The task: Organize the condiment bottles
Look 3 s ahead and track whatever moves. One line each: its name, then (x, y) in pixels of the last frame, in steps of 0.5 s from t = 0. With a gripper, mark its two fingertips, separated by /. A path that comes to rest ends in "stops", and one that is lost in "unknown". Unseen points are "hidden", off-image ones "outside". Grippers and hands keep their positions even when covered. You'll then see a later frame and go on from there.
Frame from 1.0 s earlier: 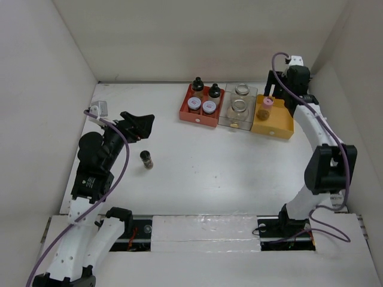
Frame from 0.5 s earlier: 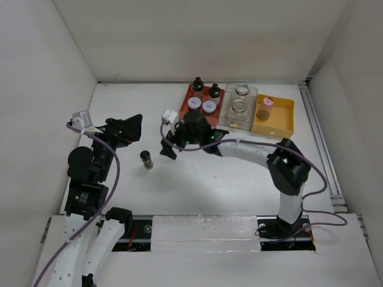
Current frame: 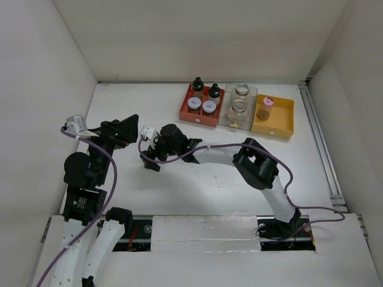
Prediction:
small black-capped spice bottle: (147, 160) (147, 160) (229, 83) (286, 97) (282, 110) stops
robot's left gripper: (117, 119)/(136, 114) (119, 120)/(138, 115) (127, 119)/(146, 117) (132, 119)/(151, 116) (135, 119)/(153, 115) stops
robot's right gripper: (145, 167)/(151, 151) (141, 160)/(144, 152) (241, 58)/(252, 55) (288, 94)/(297, 97) (281, 106)/(289, 109) (278, 105)/(290, 109) (282, 90)/(301, 97)

